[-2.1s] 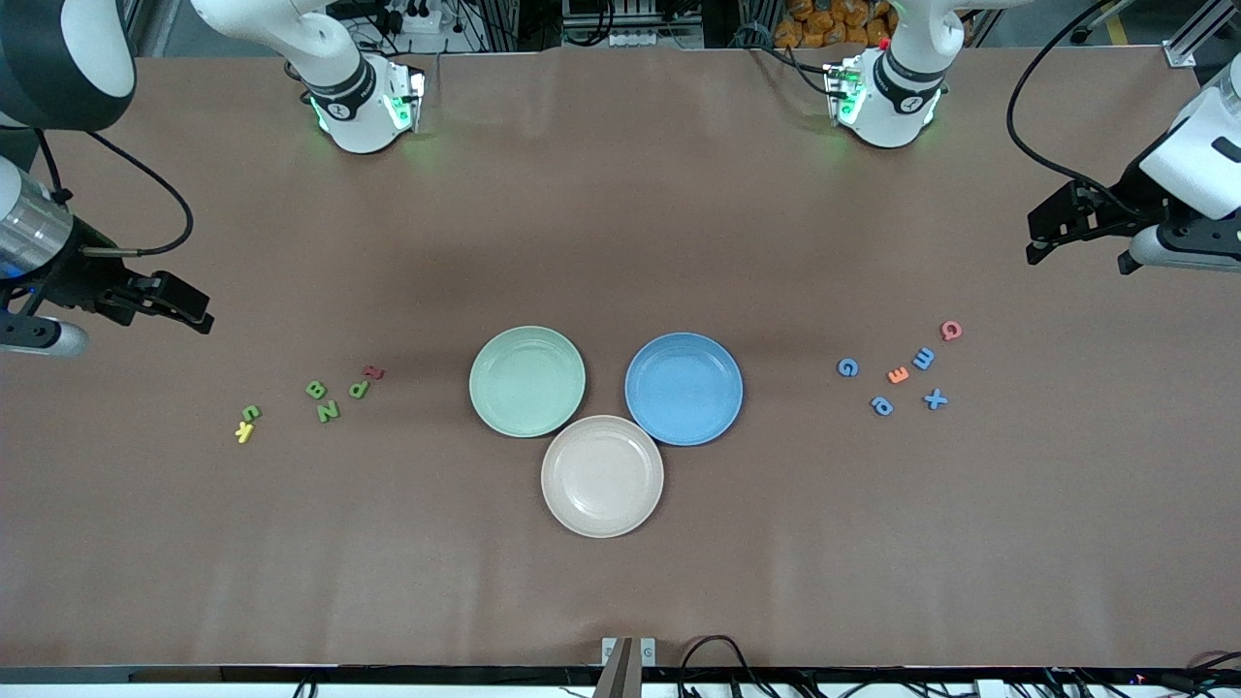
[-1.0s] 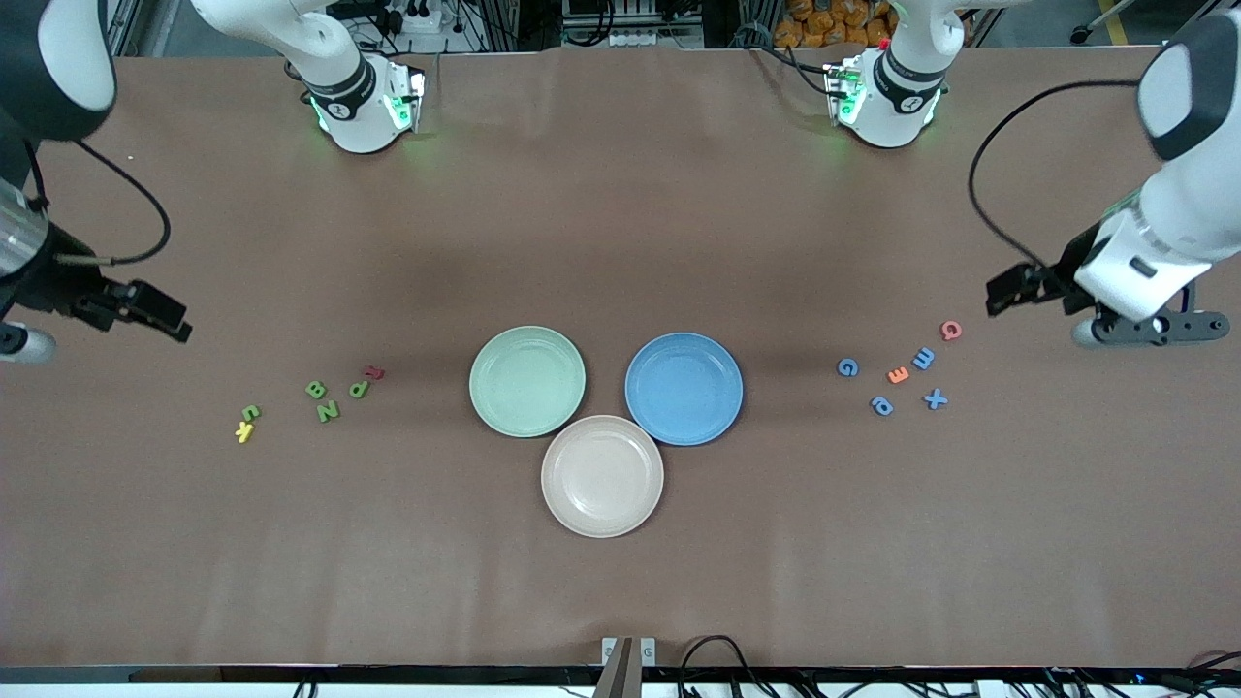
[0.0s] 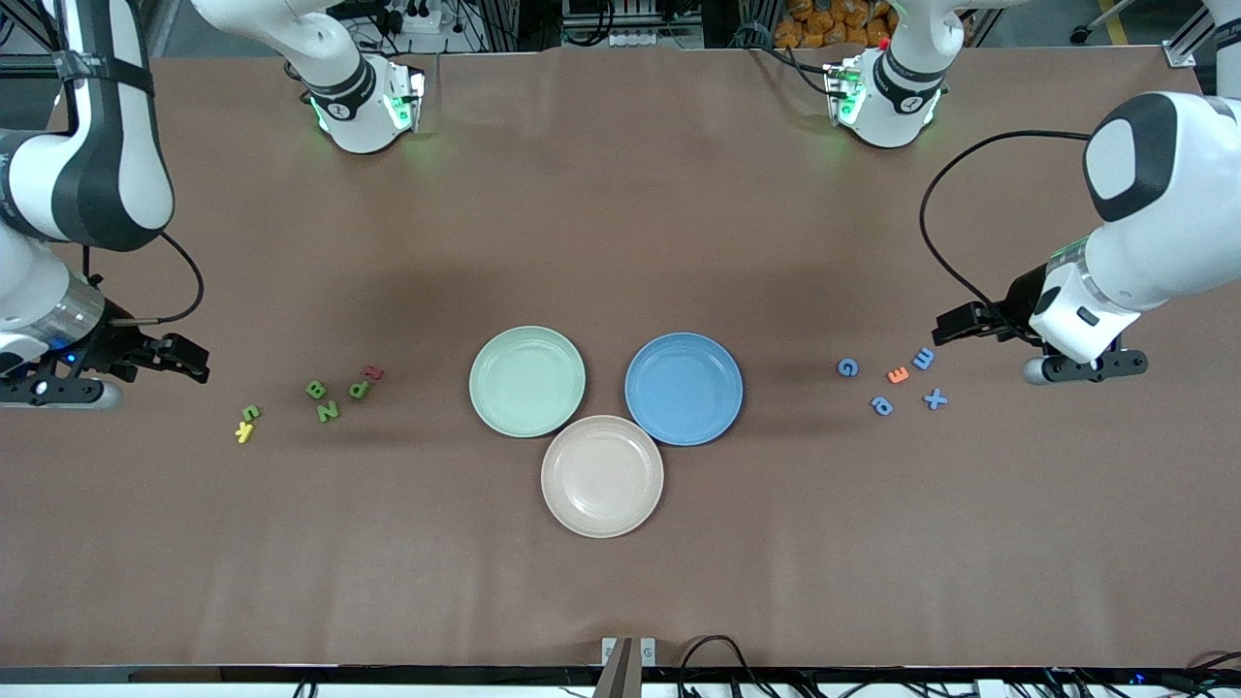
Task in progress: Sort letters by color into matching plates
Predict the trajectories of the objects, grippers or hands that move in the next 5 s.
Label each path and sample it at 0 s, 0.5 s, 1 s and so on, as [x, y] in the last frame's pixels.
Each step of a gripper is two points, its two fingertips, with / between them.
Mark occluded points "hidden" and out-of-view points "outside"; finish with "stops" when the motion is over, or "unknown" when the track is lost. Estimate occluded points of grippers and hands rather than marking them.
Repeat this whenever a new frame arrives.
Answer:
robot's left gripper: [938, 341]/[995, 336] [938, 345]/[995, 347] [920, 347]/[980, 357] [929, 347]/[991, 364] [946, 353]/[1008, 361] [945, 365]/[1010, 364] [911, 389]/[965, 369] [902, 412]/[946, 381] [914, 433]/[943, 392] [889, 421]/[919, 382] [872, 436]/[897, 396]
robot's right gripper: [139, 377]/[205, 377] [148, 380]/[208, 366] [157, 394]/[216, 382] [184, 407]/[240, 398] [203, 404]/[254, 397] [223, 400]/[272, 394] [226, 402]/[275, 396] [234, 407]/[272, 402] [242, 410]/[262, 408] stops

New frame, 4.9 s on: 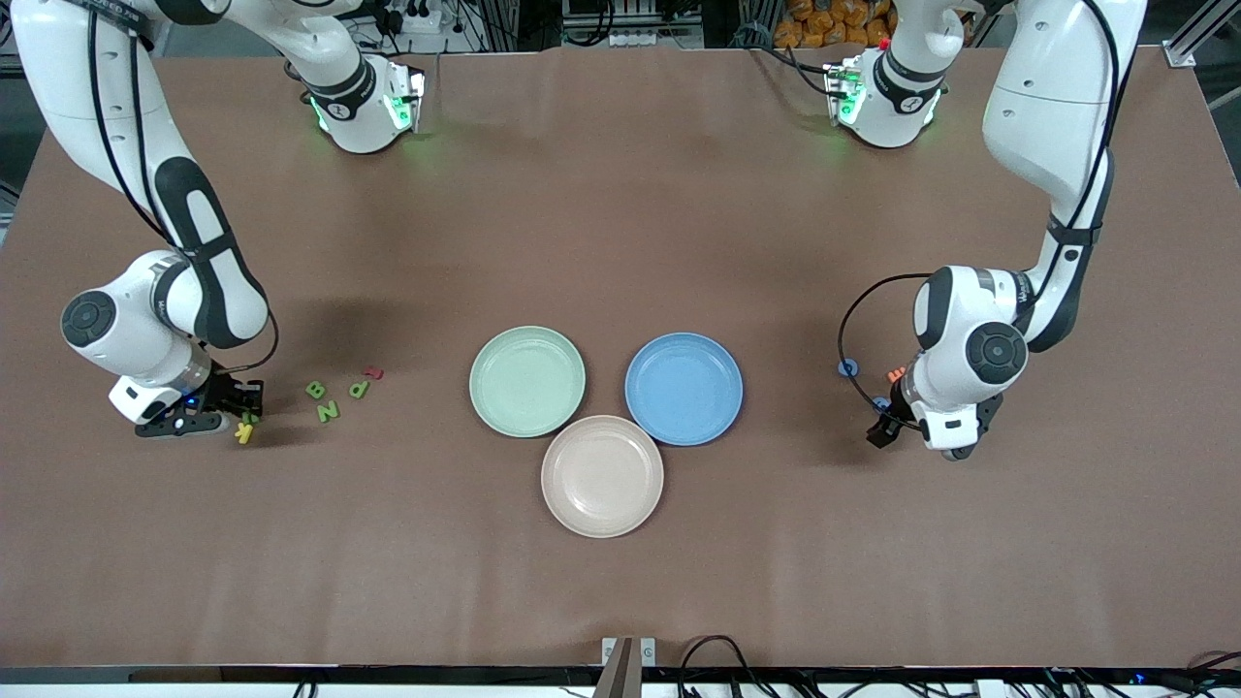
small green letter: [248, 415] [261, 417] [273, 419] [346, 417] [404, 408] [453, 396] [486, 389] [502, 386] stops
blue letter g: [882, 405] [882, 405] [882, 405] [882, 405] [879, 411] [875, 411] [839, 395] [807, 380] hidden hidden [714, 390]
robot's left gripper: [874, 434]/[899, 393] [871, 439]/[895, 399] [869, 440]/[893, 400] [865, 438]/[889, 399] [869, 428]/[883, 406] [873, 421]/[879, 410] [843, 411]/[851, 400] [779, 384]/[788, 373] [715, 379]/[723, 368] [714, 403]/[734, 375] [715, 414]/[745, 376]
robot's right gripper: [244, 412]/[258, 410] [246, 413]/[260, 411] [269, 412]/[282, 413] [344, 411]/[356, 416] [403, 399]/[414, 406] [453, 383]/[464, 391] [490, 370]/[500, 378] [482, 361]/[513, 386] [411, 381]/[458, 398] [334, 401]/[382, 416] [302, 414]/[355, 411]

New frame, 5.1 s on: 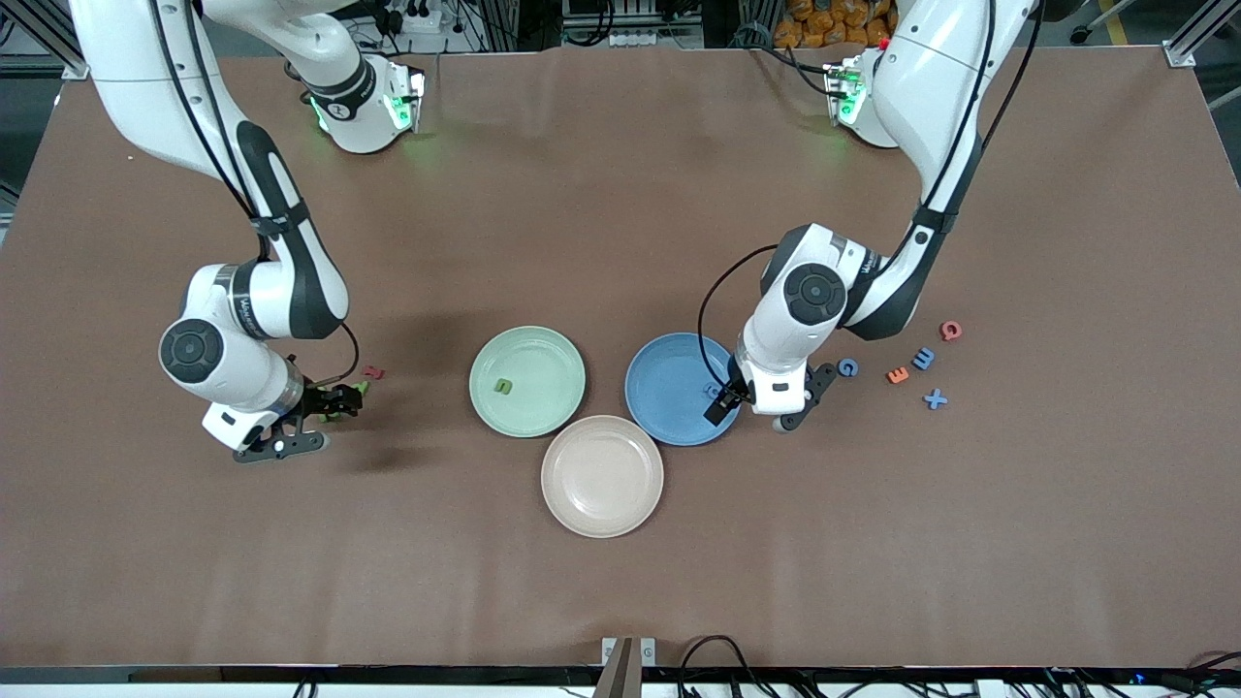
robot's left gripper: [715, 416]/[745, 379] [717, 413]/[751, 379] [774, 405]/[821, 386] [807, 378]/[859, 380] [801, 366]/[851, 374] [826, 365]/[876, 374] [833, 362]/[882, 371] [823, 361]/[869, 369] [836, 369]/[855, 371] [832, 372]/[849, 374] [816, 381]/[835, 382]
robot's right gripper: [300, 420]/[353, 411] [287, 433]/[336, 407] [295, 430]/[342, 402] [296, 431]/[342, 403] [298, 428]/[342, 402] [305, 427]/[338, 407] [315, 424]/[332, 413] [314, 424]/[330, 414] [312, 421]/[330, 415] [352, 414]/[370, 411] [409, 401]/[427, 402]

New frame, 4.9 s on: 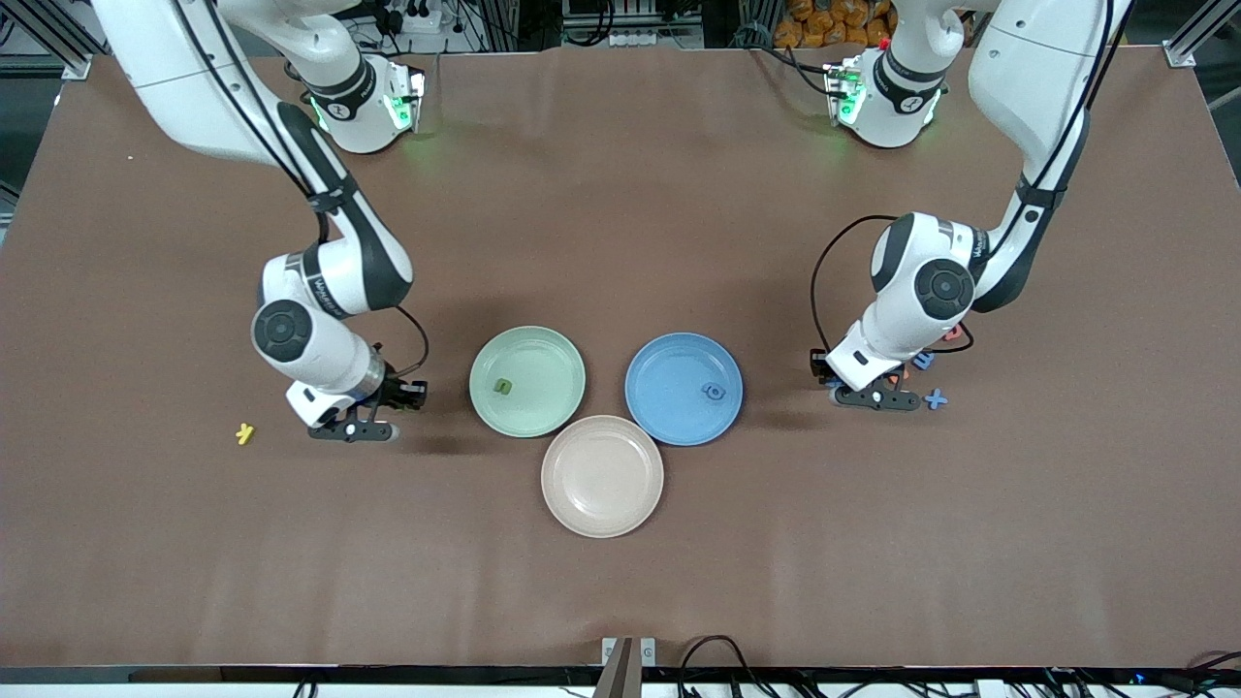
blue capital G: [834, 382] hidden hidden [700, 380] stops
robot's left gripper: [821, 379]/[840, 381] [784, 383]/[802, 382] [744, 387]/[761, 383] [709, 389]/[726, 382] [695, 387]/[730, 373] [717, 388]/[764, 375] [781, 398]/[833, 393] [857, 415]/[908, 406] [927, 421]/[979, 411] [931, 408]/[983, 398] [921, 407]/[968, 391]
robot's right gripper: [398, 404]/[416, 404] [450, 390]/[468, 392] [491, 375]/[511, 380] [478, 368]/[525, 382] [419, 399]/[470, 389] [355, 421]/[407, 405] [307, 436]/[352, 404] [289, 437]/[330, 401] [300, 416]/[339, 381] [302, 404]/[341, 369] [298, 405]/[336, 371]

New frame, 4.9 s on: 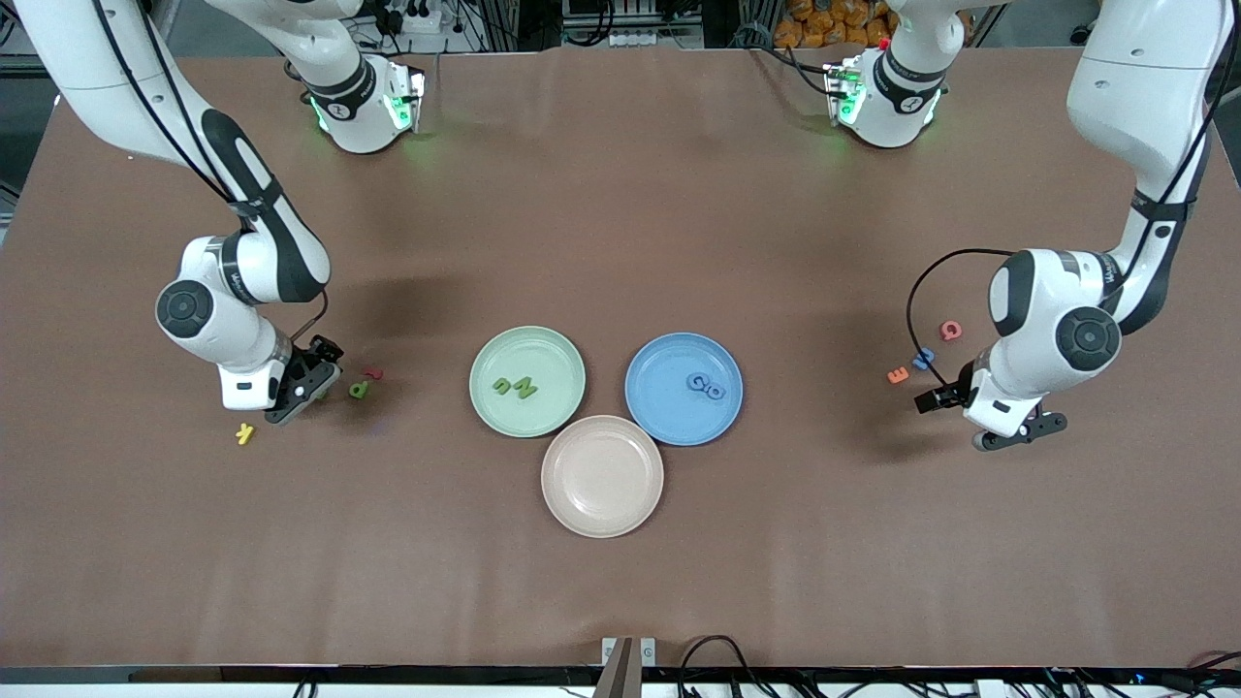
green letter B: hidden hidden [318, 394] [321, 392] [320, 394] hidden hidden hidden [473, 368] [487, 368] [507, 368]
blue letter X: hidden hidden [935, 399] [940, 399] [947, 405] [907, 403] [830, 391] hidden [685, 355] stops
robot's left gripper: [925, 407]/[973, 392] [921, 403]/[965, 386] [923, 401]/[966, 384] [932, 399]/[952, 390] [936, 400]/[952, 394] [920, 410]/[936, 403] [826, 391]/[843, 384] [749, 363]/[767, 357] [686, 349]/[705, 344] [684, 355]/[734, 344] [734, 376]/[786, 369]
robot's right gripper: [298, 405]/[336, 370] [297, 406]/[335, 372] [298, 404]/[332, 374] [310, 398]/[326, 383] [312, 396]/[323, 386] [305, 398]/[317, 389] [321, 395]/[335, 388] [377, 392]/[391, 388] [444, 377]/[459, 376] [491, 359]/[506, 360] [497, 354]/[529, 360]

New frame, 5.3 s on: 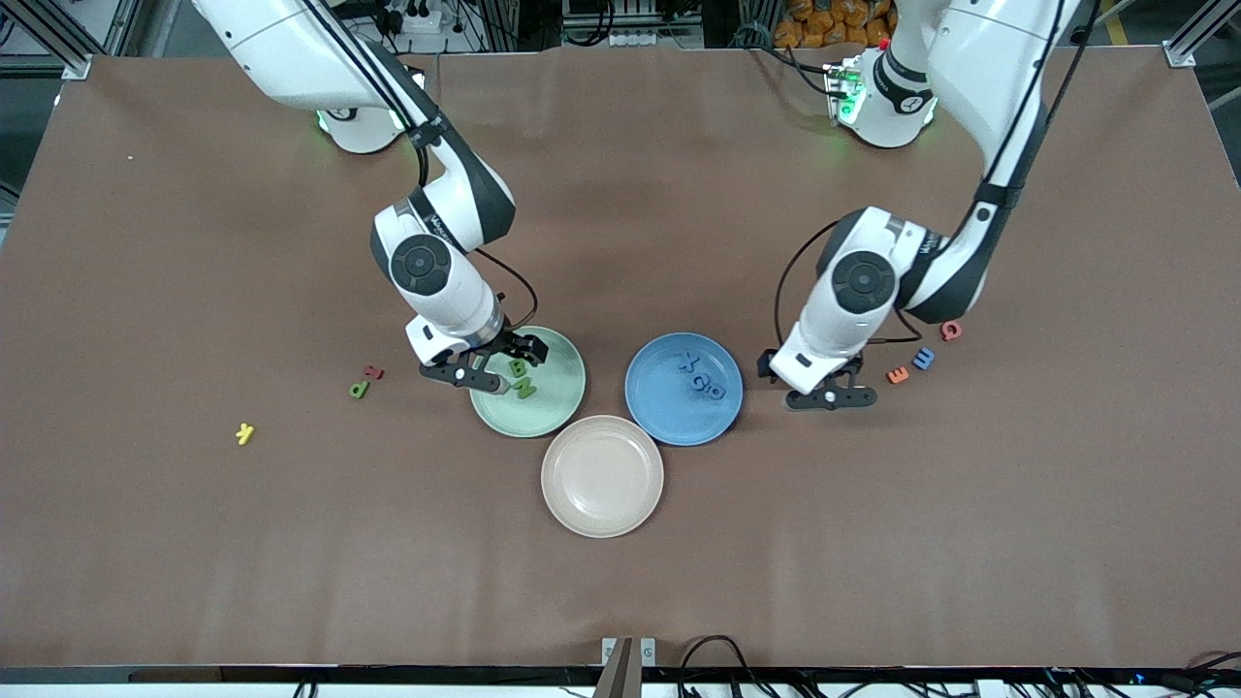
robot's left gripper: [770, 379]/[823, 376] [840, 371]/[894, 381] [896, 356]/[945, 381] [904, 342]/[946, 372] [913, 340]/[952, 373] [908, 347]/[946, 377] [920, 362]/[933, 371] [907, 363]/[919, 371] [887, 369]/[900, 376] [827, 366]/[841, 371] [764, 365]/[780, 366]
robot's right gripper: [488, 350]/[535, 360] [428, 373]/[474, 389] [362, 392]/[407, 409] [324, 392]/[371, 408] [318, 387]/[363, 403] [317, 383]/[361, 400] [322, 380]/[364, 396] [329, 379]/[368, 393] [330, 380]/[368, 393] stops

